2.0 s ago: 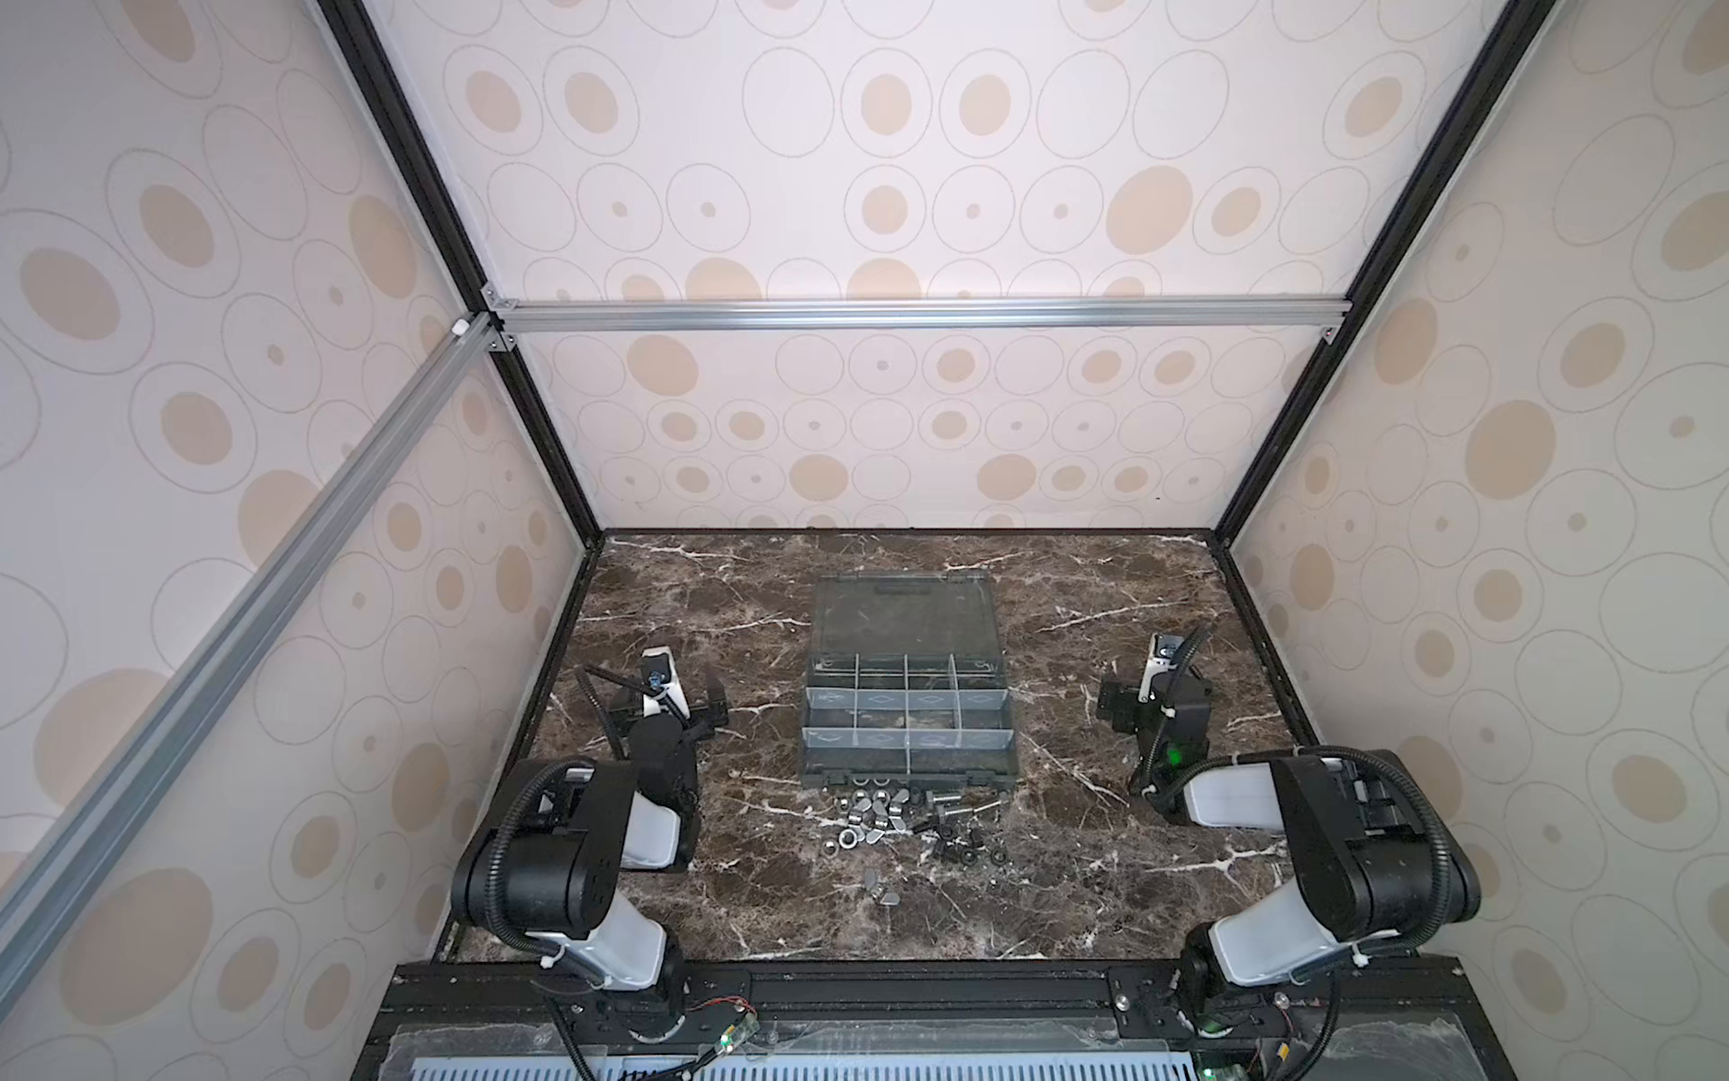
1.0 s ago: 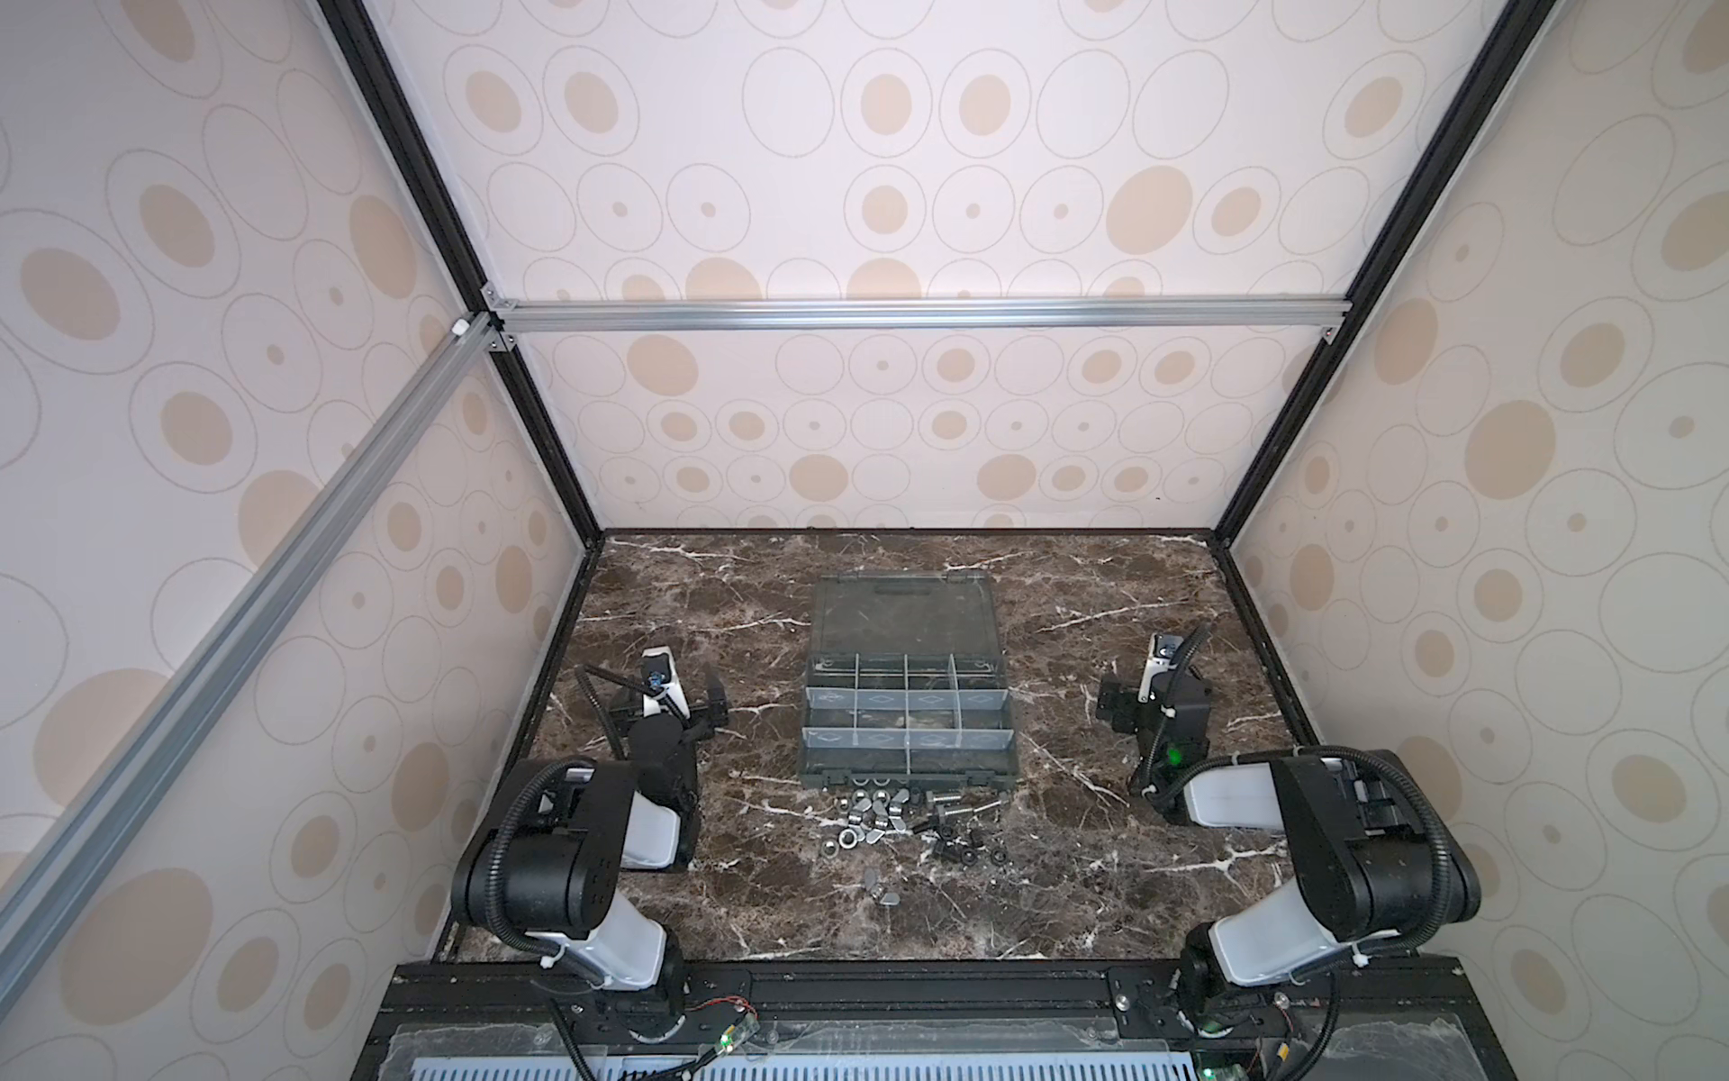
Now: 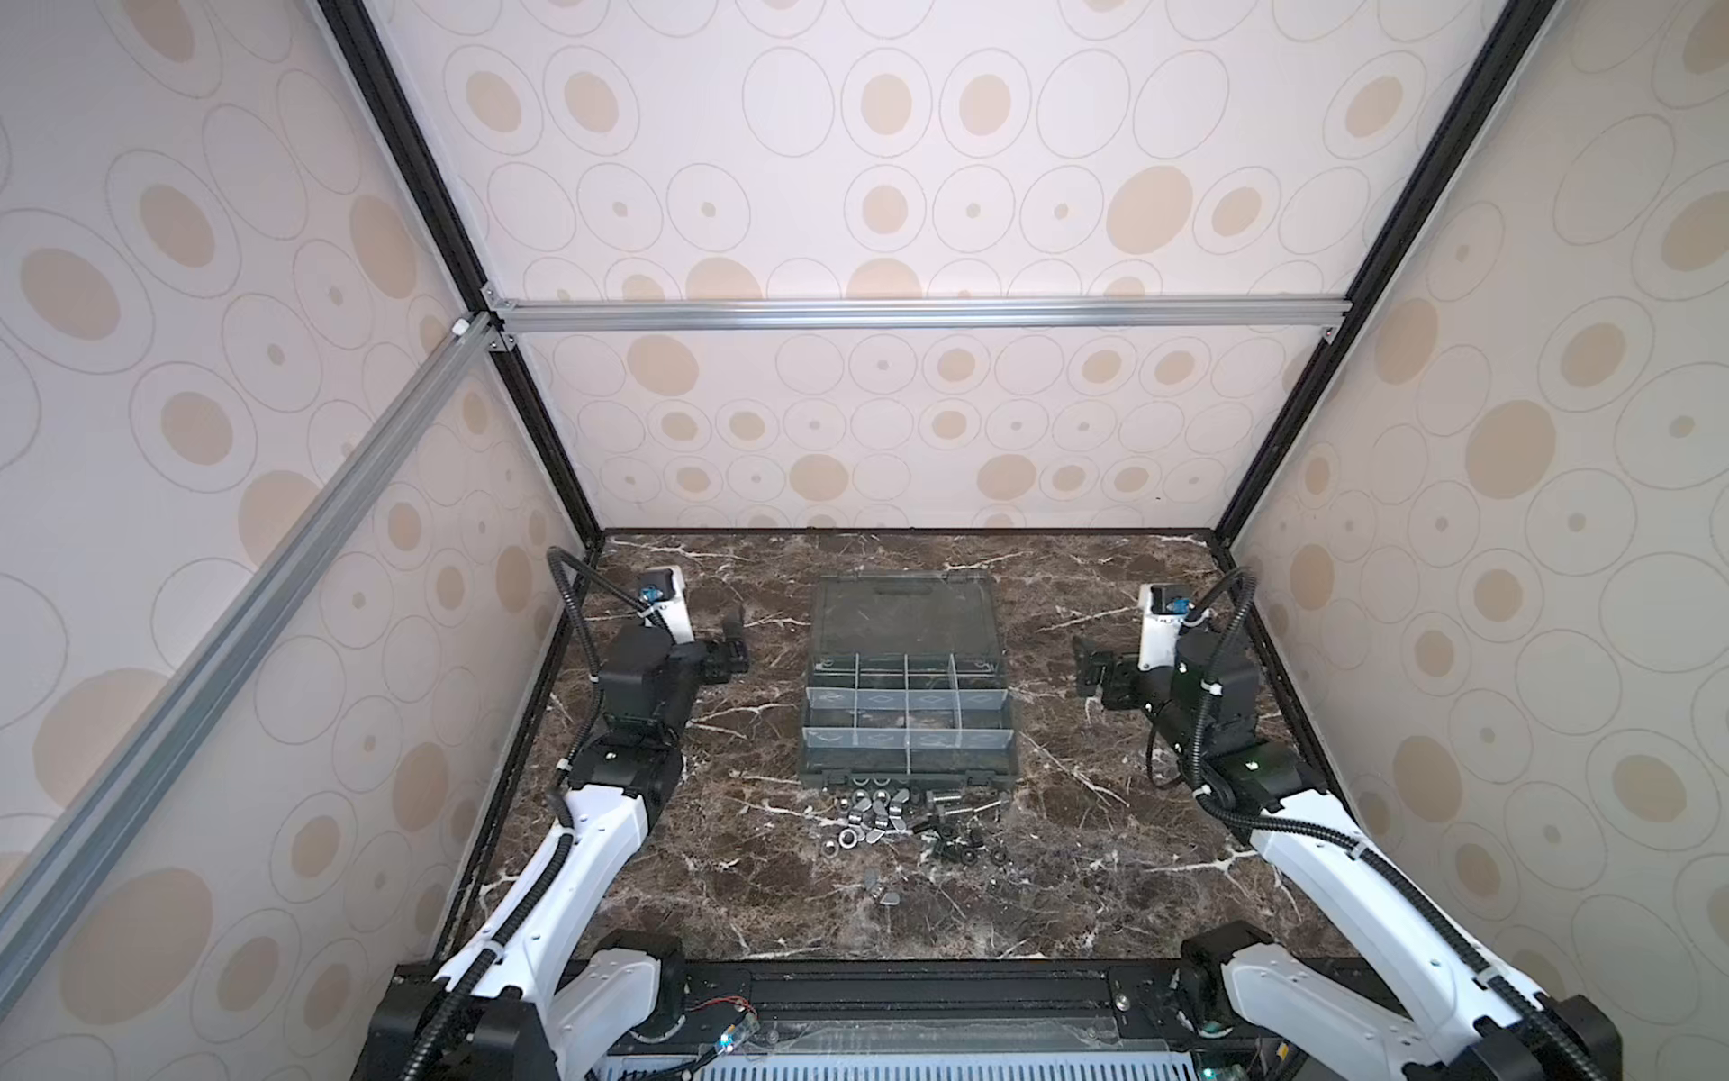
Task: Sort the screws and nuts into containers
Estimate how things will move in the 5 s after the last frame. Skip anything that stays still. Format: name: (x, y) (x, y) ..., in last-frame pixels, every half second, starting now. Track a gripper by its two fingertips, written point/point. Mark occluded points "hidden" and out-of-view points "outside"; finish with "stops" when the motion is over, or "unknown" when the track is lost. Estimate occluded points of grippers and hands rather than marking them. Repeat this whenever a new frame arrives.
left gripper: (729, 608)/(743, 608) (777, 722)/(796, 722) (788, 762)/(807, 762) (812, 795)/(831, 796) (828, 808)/(850, 811) (851, 805)/(873, 811) (854, 805)/(875, 813) stops
right gripper: (1089, 643)/(1072, 640) (1042, 744)/(1023, 744) (1013, 788)/(994, 791) (980, 809)/(958, 814) (964, 816)/(943, 822) stops

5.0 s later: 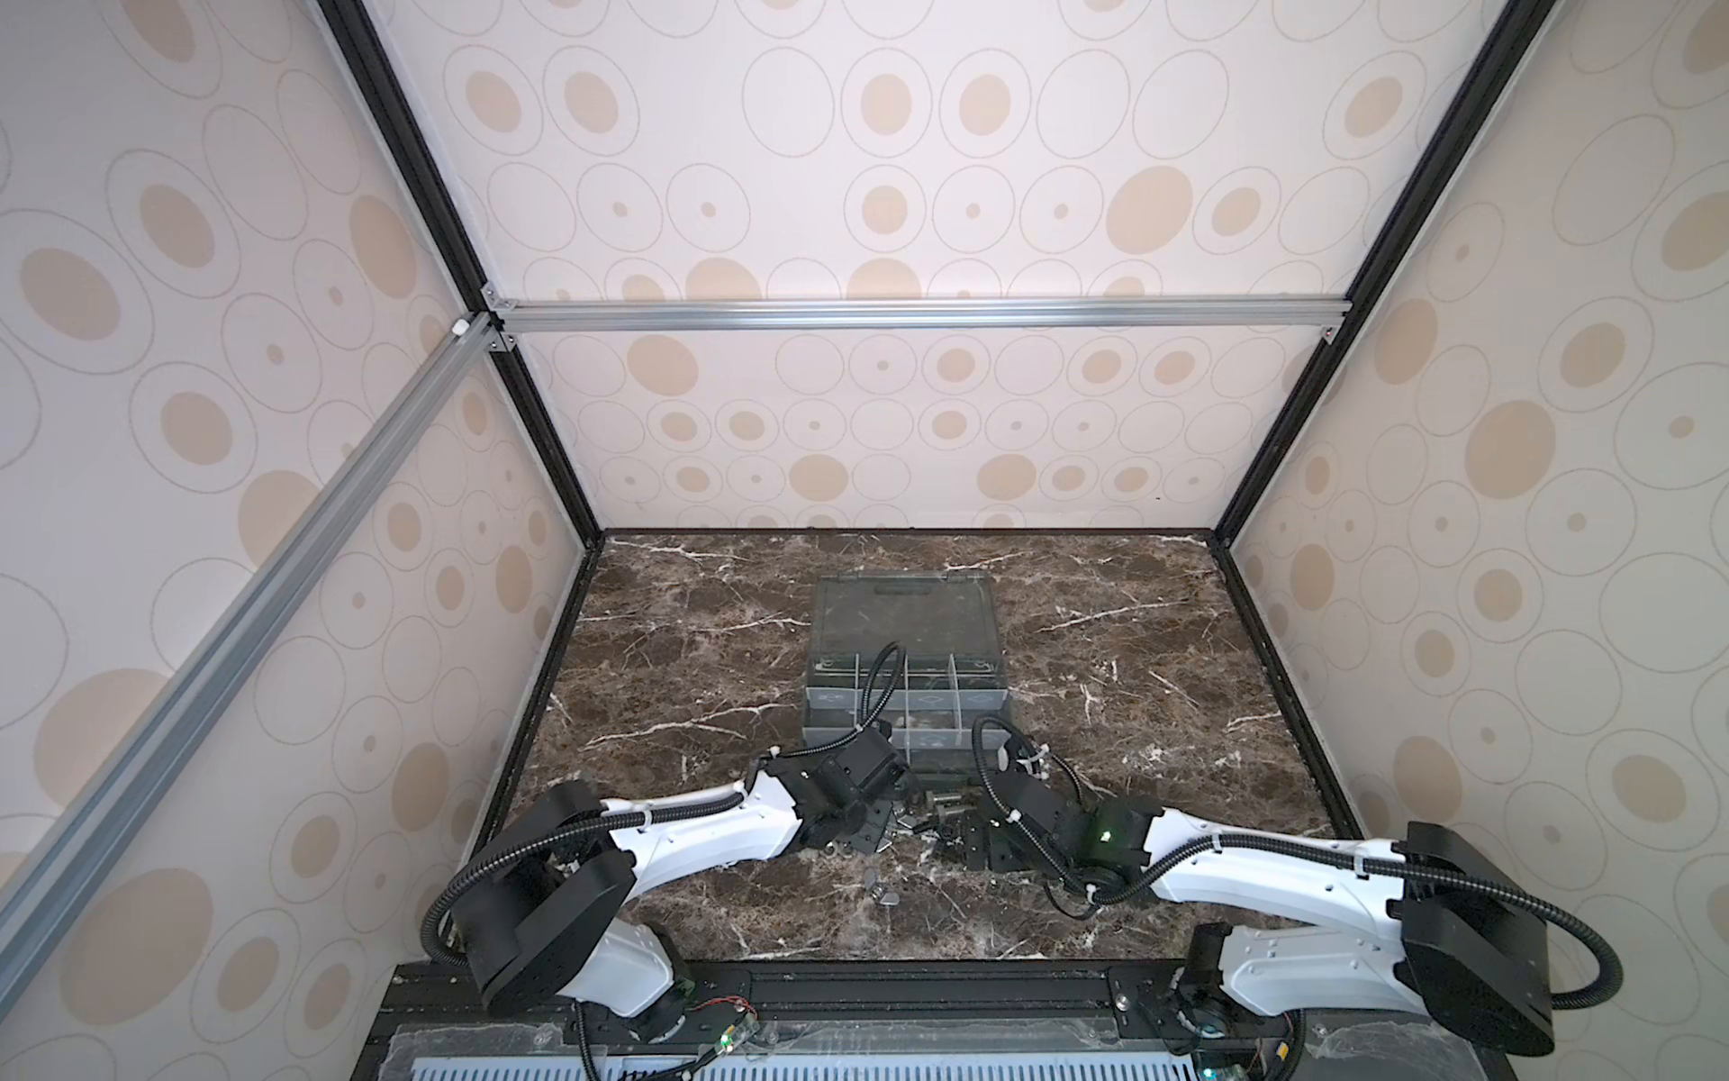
left gripper: (867, 808)/(881, 813) (883, 784)/(897, 789) (867, 757)/(881, 762) (839, 756)/(854, 762) (826, 755)/(846, 760) (811, 756)/(832, 761) (793, 760)/(813, 764) stops
right gripper: (962, 824)/(940, 830) (964, 824)/(943, 830) (967, 827)/(946, 832) (964, 823)/(942, 829) (960, 820)/(939, 826) (940, 820)/(919, 827) (909, 823)/(888, 831) (890, 829)/(869, 837) stops

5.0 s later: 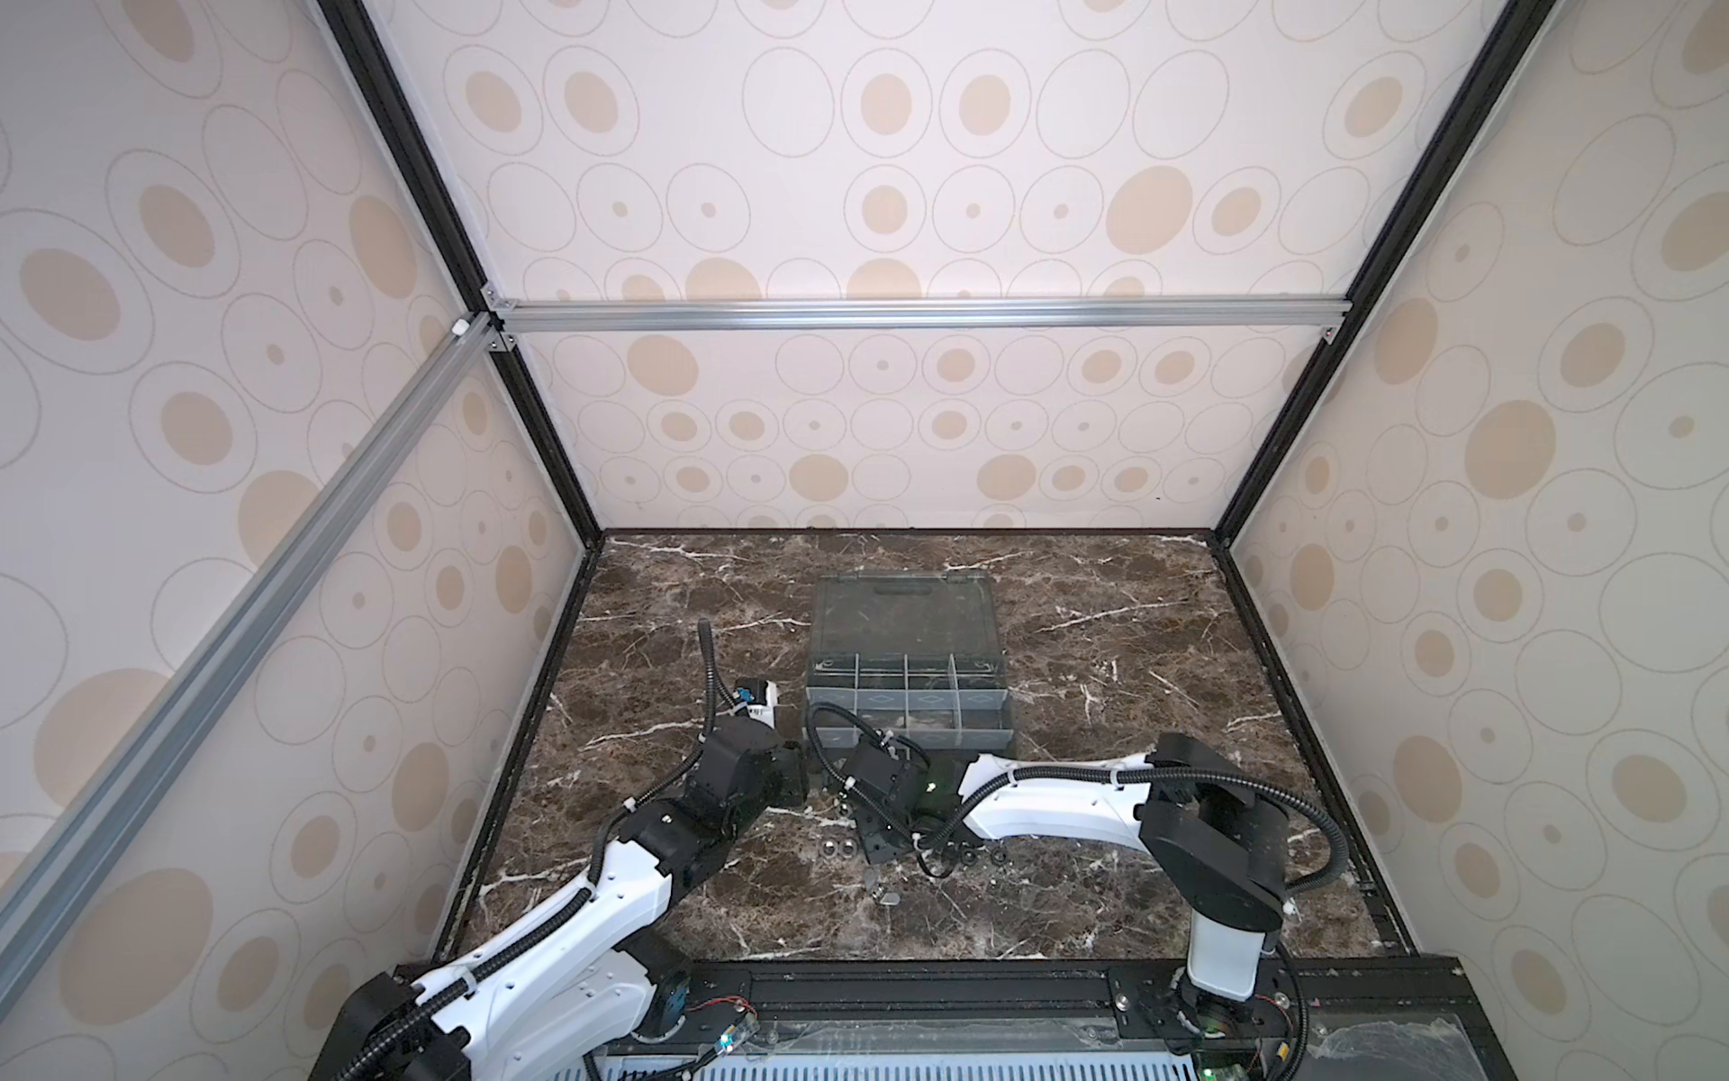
left gripper: (786, 762)/(805, 765) (784, 764)/(803, 767) (783, 765)/(802, 768) (783, 765)/(802, 768) (782, 768)/(801, 770) (782, 770)/(801, 773) (783, 770)/(802, 773) (788, 772)/(807, 774) (827, 785)/(845, 792) (855, 812)/(874, 822) (857, 844)/(876, 853)
right gripper: (883, 835)/(870, 843) (883, 835)/(870, 843) (885, 819)/(872, 827) (877, 781)/(864, 789) (870, 757)/(856, 765) (870, 757)/(855, 765) (873, 755)/(855, 763) (897, 766)/(878, 774) (944, 776)/(925, 782) (978, 779)/(959, 784) (999, 785)/(980, 791)

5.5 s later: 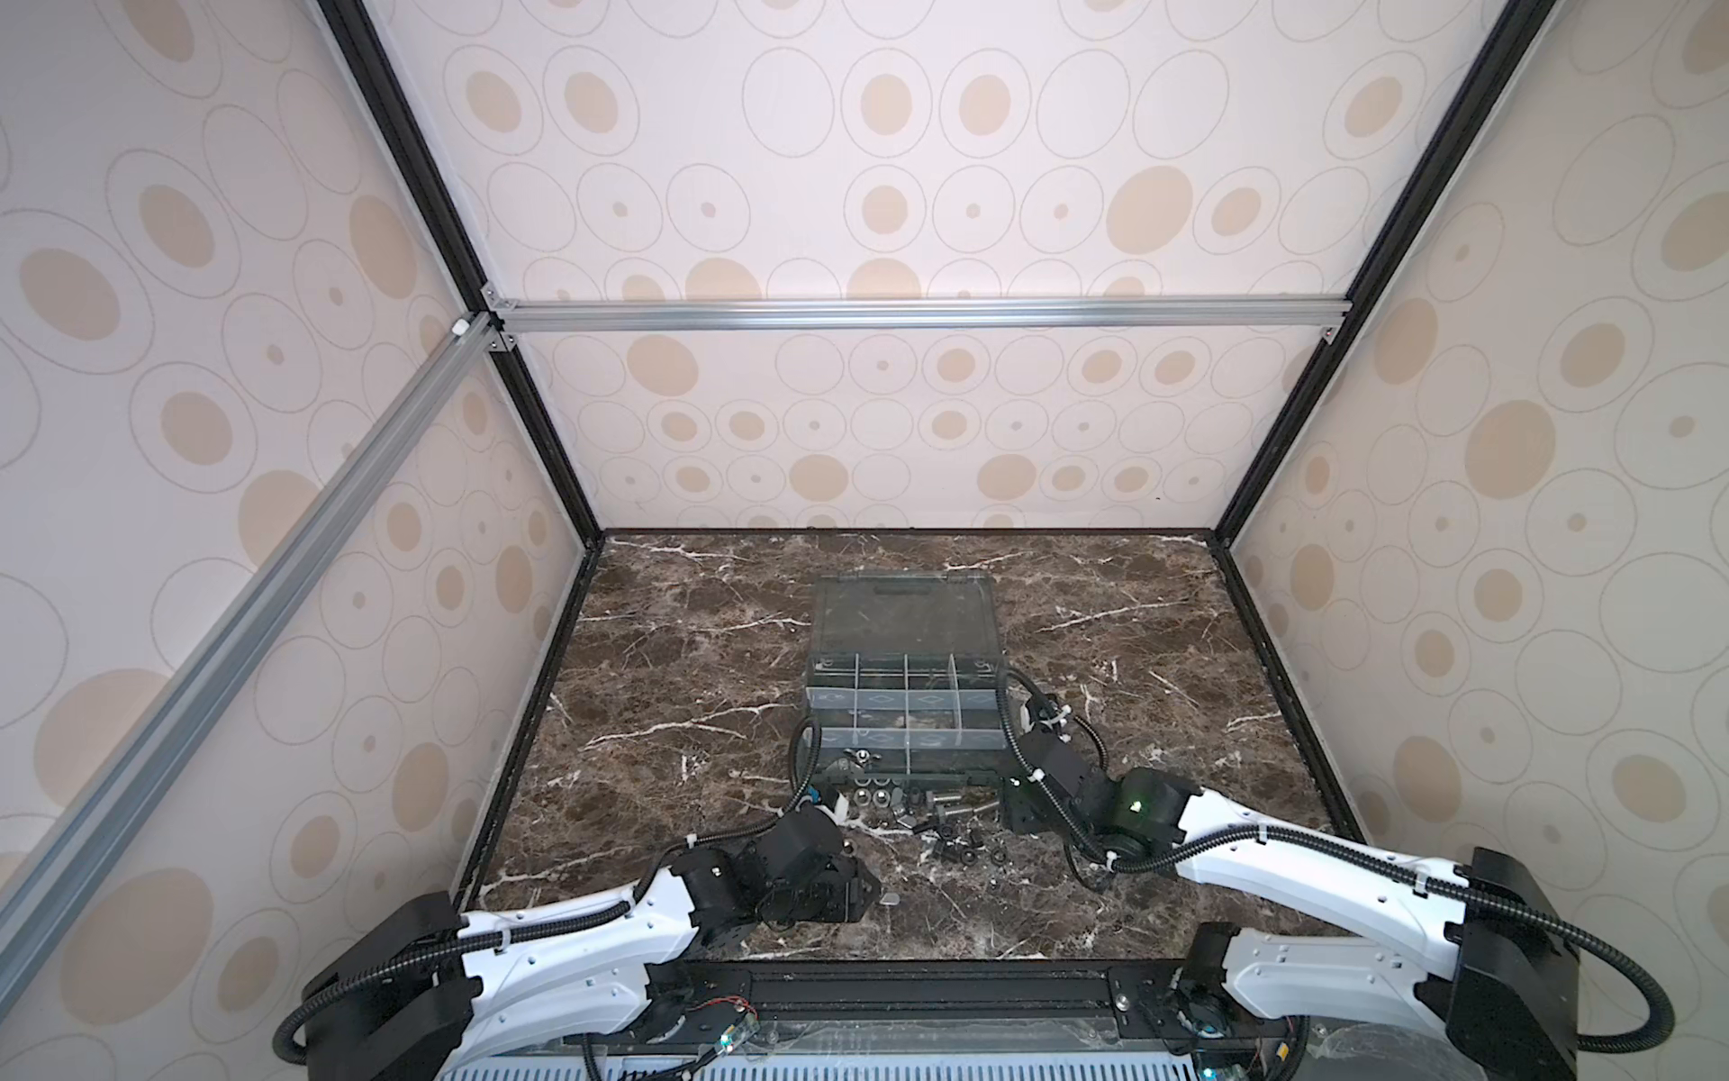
left gripper: (859, 878)/(878, 886) (875, 873)/(894, 882) (891, 868)/(910, 878) (883, 886)/(905, 897) (883, 889)/(902, 900) (883, 891)/(898, 900) (883, 892)/(897, 900) (881, 855)/(895, 862) (878, 809)/(892, 816) (876, 763)/(889, 769) (871, 756)/(886, 761)

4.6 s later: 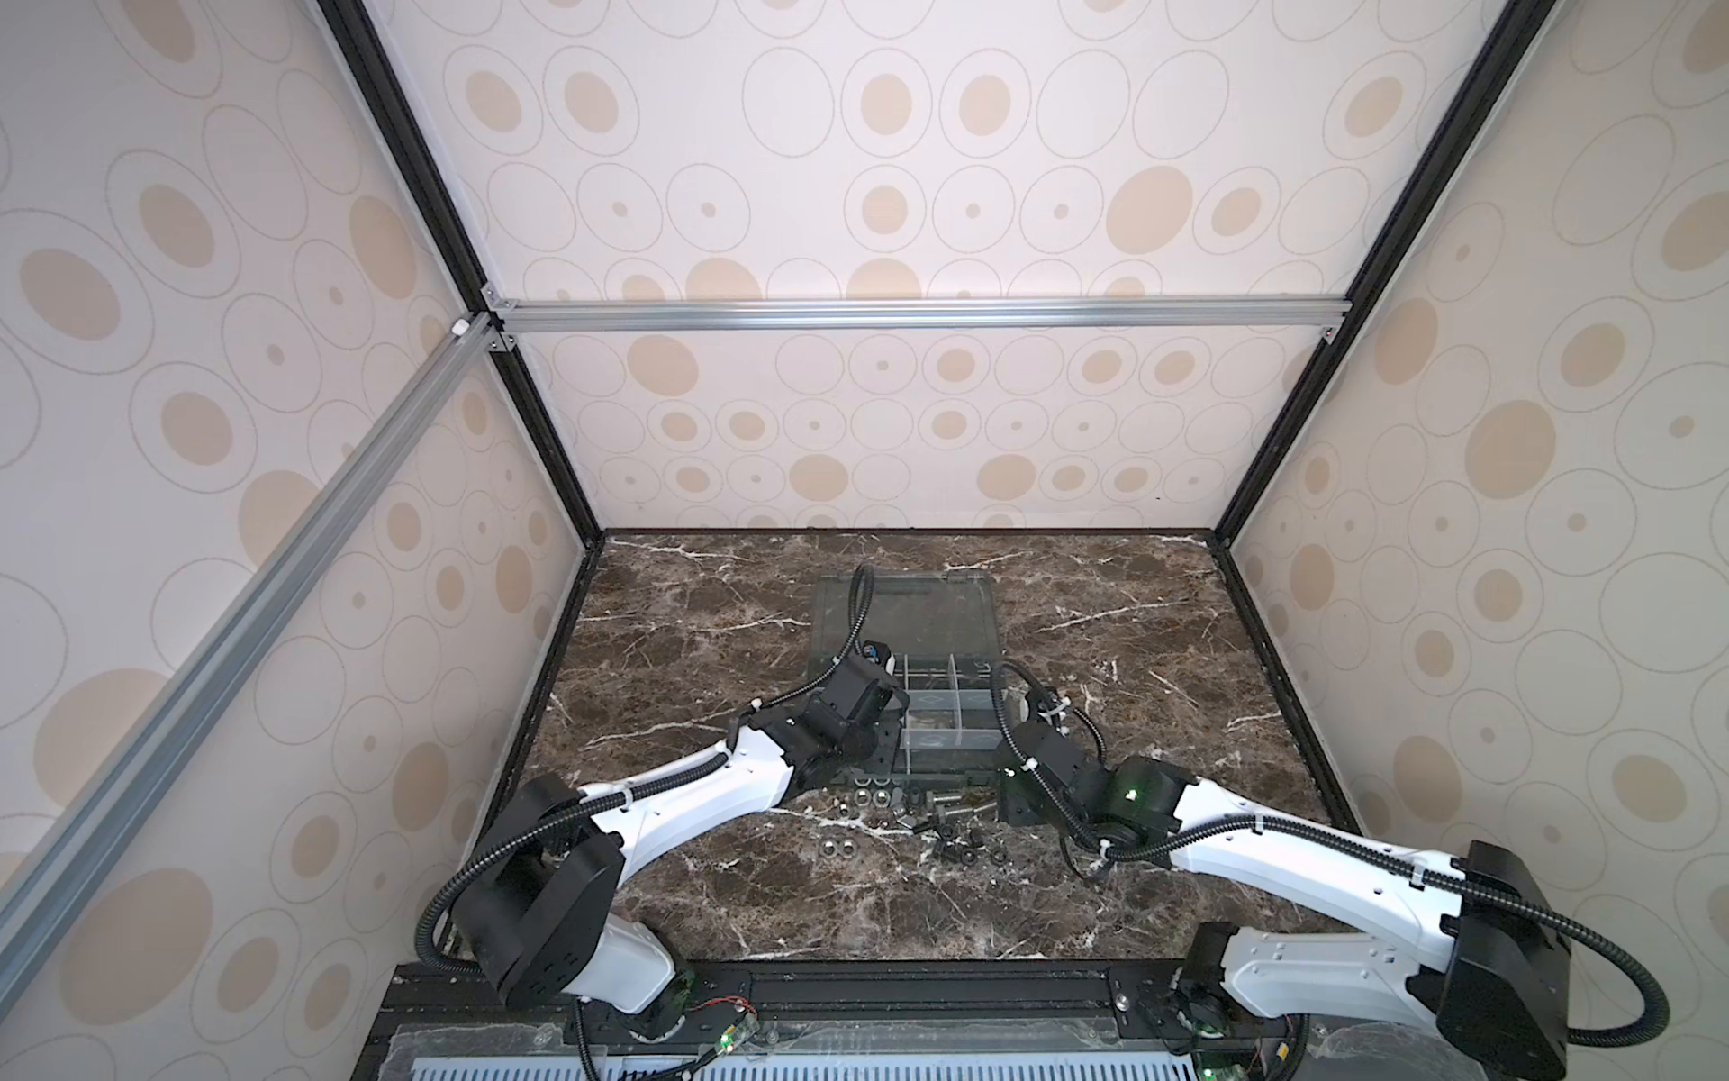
left gripper: (875, 754)/(889, 759) (870, 754)/(886, 759) (854, 745)/(875, 751) (831, 745)/(853, 750) (816, 756)/(836, 761) (801, 766)/(820, 772) stops
right gripper: (1019, 784)/(1000, 789) (1016, 785)/(997, 790) (991, 790)/(972, 796) (954, 795)/(935, 803) (933, 797)/(914, 805) (912, 799)/(893, 807) (898, 803)/(880, 811) (894, 810)/(878, 818) (891, 813)/(881, 819) (891, 808)/(881, 813) (886, 749)/(875, 754)

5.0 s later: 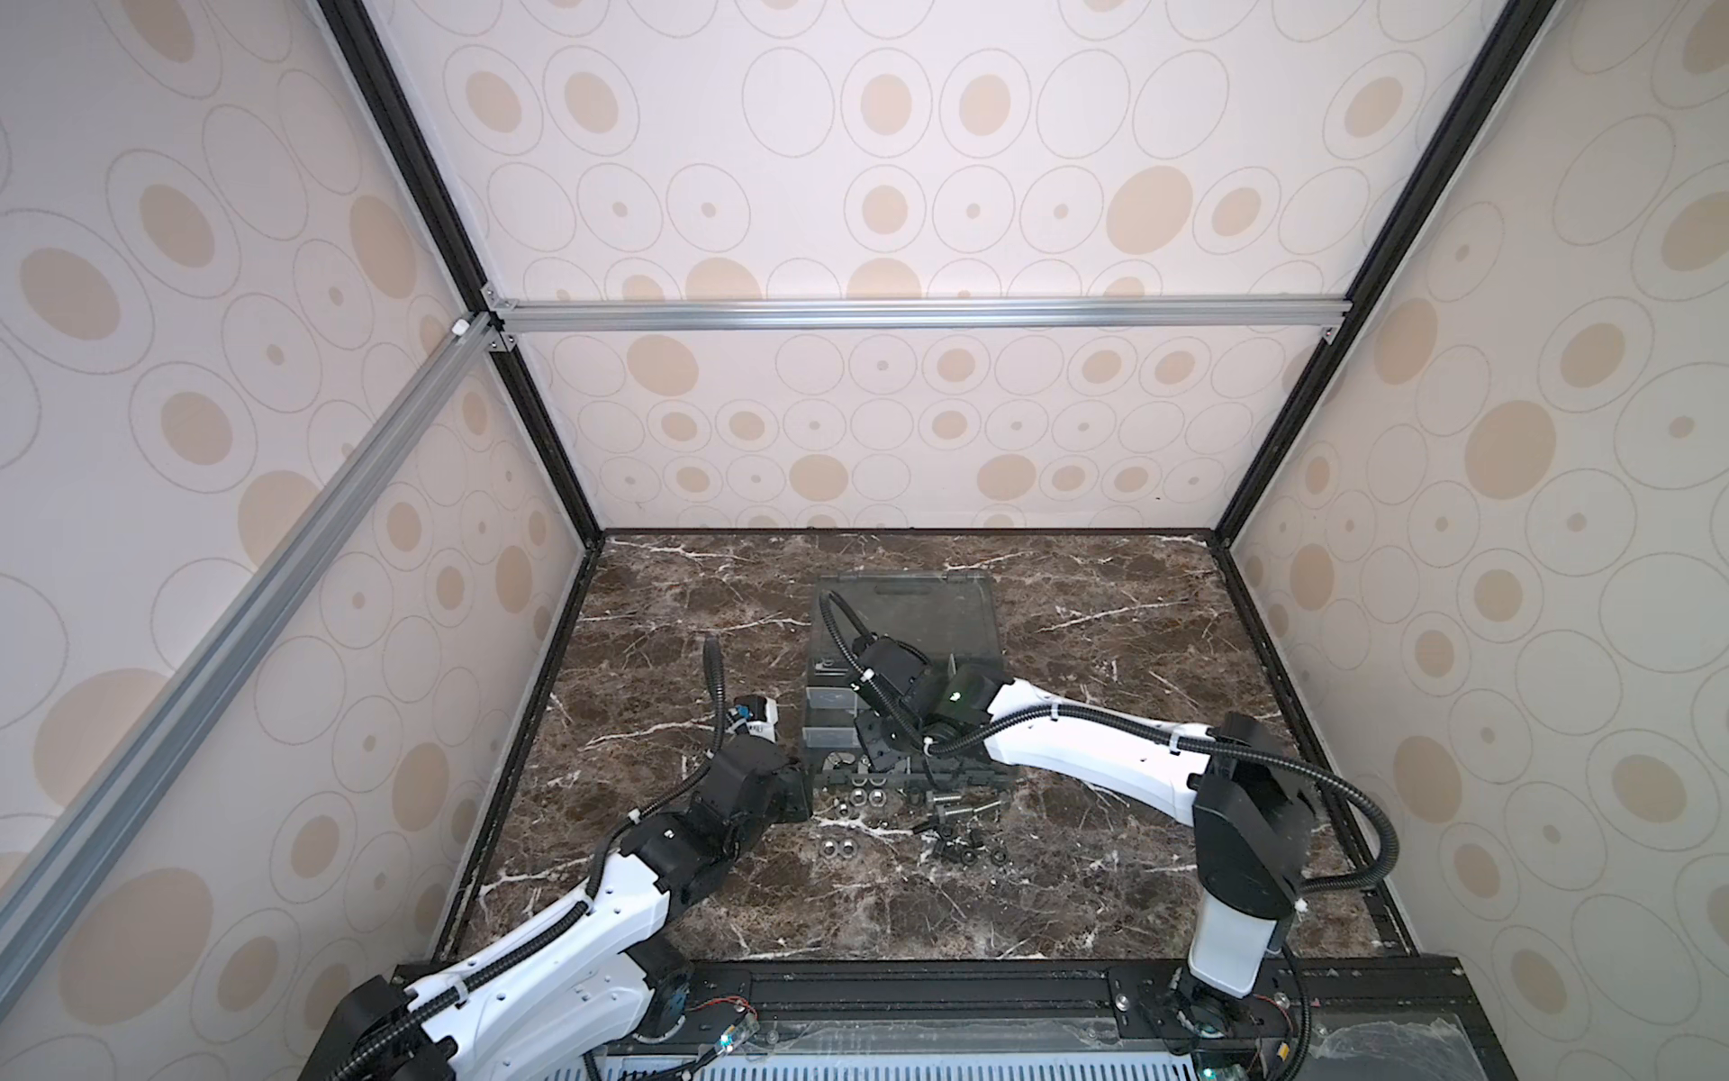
left gripper: (792, 776)/(811, 781) (802, 773)/(821, 778) (812, 771)/(832, 776) (822, 769)/(843, 774) (829, 768)/(851, 773) (829, 768)/(851, 773) (829, 768)/(851, 773) (829, 768)/(851, 773) (829, 768)/(851, 773) (819, 769)/(840, 774) (805, 770)/(824, 776)
right gripper: (886, 749)/(875, 754) (881, 759)/(867, 765) (904, 765)/(888, 772) (927, 771)/(910, 778) (949, 776)/(930, 784) (964, 780)/(946, 789) (980, 793)/(961, 802) (988, 808)/(969, 816) (970, 825)/(951, 833) (939, 818)/(920, 826) (908, 803)/(889, 811)

